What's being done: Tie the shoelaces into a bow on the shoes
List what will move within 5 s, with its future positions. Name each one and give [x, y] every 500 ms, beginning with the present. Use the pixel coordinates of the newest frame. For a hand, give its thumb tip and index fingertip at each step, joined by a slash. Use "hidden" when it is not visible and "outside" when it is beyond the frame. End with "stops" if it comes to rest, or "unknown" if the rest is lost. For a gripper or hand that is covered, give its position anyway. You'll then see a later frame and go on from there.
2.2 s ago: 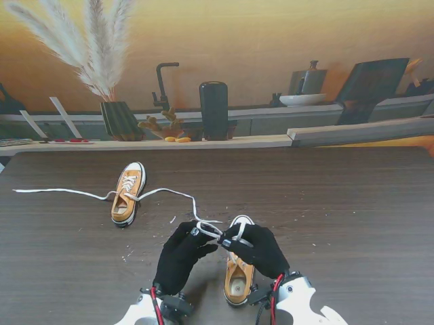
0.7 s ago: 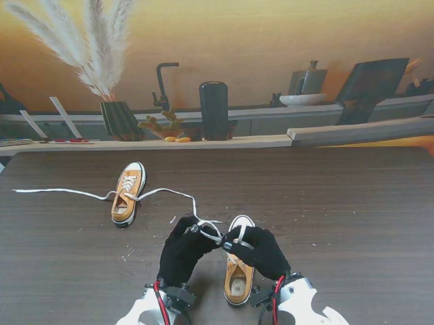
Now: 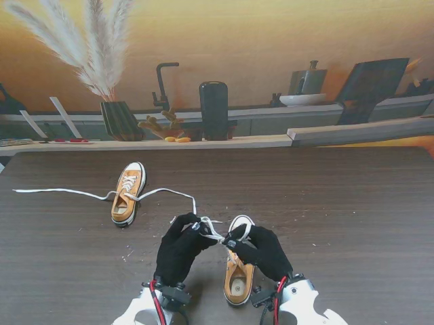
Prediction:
white shoelace: [229, 238] [228, 239] [228, 240] [229, 241] [230, 241] [231, 246] [231, 250] stops
left robot hand: [198, 224]/[201, 221] [191, 222]/[191, 218] [183, 222]/[183, 218] [177, 223]/[177, 219] [171, 225]/[170, 220] [162, 232]/[160, 228] [152, 239]/[151, 236] [150, 242]/[149, 238] [150, 244]/[149, 241] [148, 244]/[148, 240] [148, 243]/[149, 235]
right robot hand: [227, 242]/[225, 238] [233, 237]/[231, 231] [240, 233]/[237, 230] [250, 229]/[250, 233] [259, 229]/[261, 237] [266, 237]/[269, 245] [275, 245]/[278, 251] [284, 248]/[287, 254] [292, 251]/[296, 255] [299, 253]/[303, 254] [301, 253]/[303, 248]

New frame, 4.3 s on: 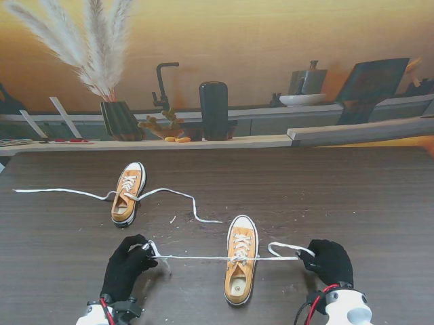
left robot hand: [148, 245]/[148, 242] [148, 244]/[149, 237] [148, 242]/[150, 232] [148, 240]/[151, 227] [151, 244]/[154, 232] [154, 247]/[156, 236] [157, 249]/[159, 240] [161, 251]/[164, 241] [166, 253]/[169, 243] [169, 255]/[171, 245] [170, 256]/[172, 246]
right robot hand: [298, 253]/[302, 256] [300, 253]/[303, 250] [302, 253]/[304, 244] [303, 253]/[304, 239] [304, 253]/[303, 241] [305, 254]/[302, 244] [305, 257]/[300, 243] [301, 264]/[294, 242] [282, 271]/[273, 251] [264, 276]/[258, 260] [256, 278]/[253, 264]

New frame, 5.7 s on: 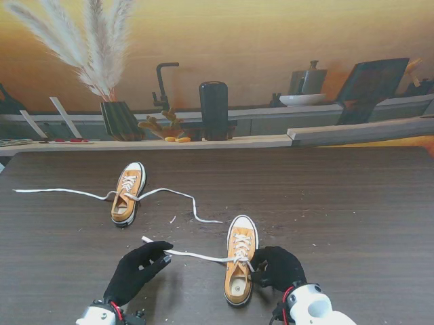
left robot hand: [170, 257]/[173, 246] [170, 257]/[174, 246] [171, 257]/[175, 246] [172, 257]/[176, 246] [181, 257]/[184, 244] [199, 261]/[194, 237] [219, 264]/[212, 238] [224, 265]/[218, 240] [229, 265]/[224, 242] [223, 262]/[219, 242] [219, 262]/[215, 244]
right robot hand: [250, 276]/[252, 266] [253, 264]/[256, 257] [251, 257]/[256, 251] [249, 255]/[254, 250] [249, 254]/[255, 249] [250, 254]/[256, 248] [250, 255]/[256, 250] [251, 256]/[256, 251] stops

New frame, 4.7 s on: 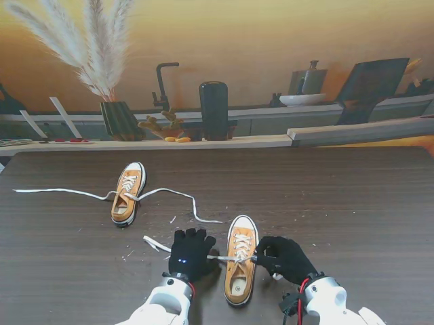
white shoelace: [232, 256] [232, 256] [232, 256] [232, 255] [232, 254] [233, 253] [233, 253] [234, 253] [237, 253] [240, 253] [241, 253]
left robot hand: [218, 261]/[214, 242] [220, 263]/[216, 246] [222, 261]/[222, 247] [224, 253]/[223, 245] [222, 245]/[216, 240] [218, 238]/[208, 237] [210, 237]/[199, 236] [206, 238]/[196, 235] [214, 239]/[217, 225] [241, 256]/[244, 232] [252, 259]/[248, 238]
right robot hand: [252, 258]/[257, 253] [250, 259]/[256, 254] [250, 260]/[256, 255] [251, 261]/[256, 255] [250, 262]/[256, 256] [250, 261]/[256, 256] [252, 257]/[258, 252] [258, 247]/[263, 242] [256, 239]/[260, 234] [249, 237]/[253, 232] [244, 241]/[248, 236]

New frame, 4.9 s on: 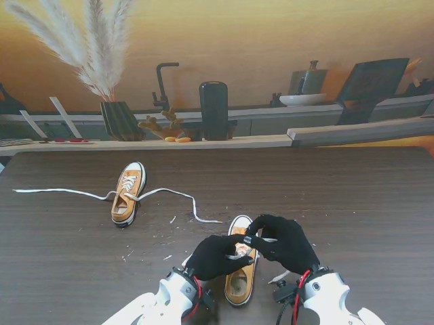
left robot hand: [253, 260]/[248, 238] [249, 253]/[248, 239] [247, 250]/[245, 242] [246, 248]/[243, 243] [245, 247]/[238, 242] [244, 248]/[238, 243] [245, 251]/[239, 246] [245, 256]/[239, 250] [241, 261]/[237, 255] [229, 255]/[228, 246] [213, 235]/[203, 227]
right robot hand: [244, 239]/[248, 234] [243, 248]/[248, 243] [250, 264]/[252, 258] [255, 273]/[253, 267] [253, 259]/[247, 243] [251, 249]/[244, 232] [246, 241]/[241, 226] [237, 238]/[238, 227] [235, 232]/[237, 228] [238, 227]/[241, 224] [243, 234]/[244, 230]

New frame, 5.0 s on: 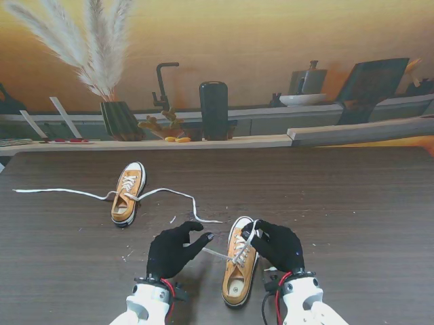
left robot hand: [213, 235]/[203, 227] [193, 242]/[187, 229] [189, 274]/[183, 264] [212, 286]/[211, 278] [214, 257]/[222, 261] [214, 243]/[226, 237] [224, 249]/[230, 230] [230, 255]/[233, 229] [231, 256]/[234, 230] stops
right robot hand: [243, 234]/[244, 230] [247, 238]/[248, 233] [248, 240]/[250, 234] [248, 239]/[250, 233] [246, 237]/[248, 232] [243, 240]/[246, 235] [237, 245]/[234, 238] [230, 247]/[227, 239] [228, 251]/[227, 240] stops

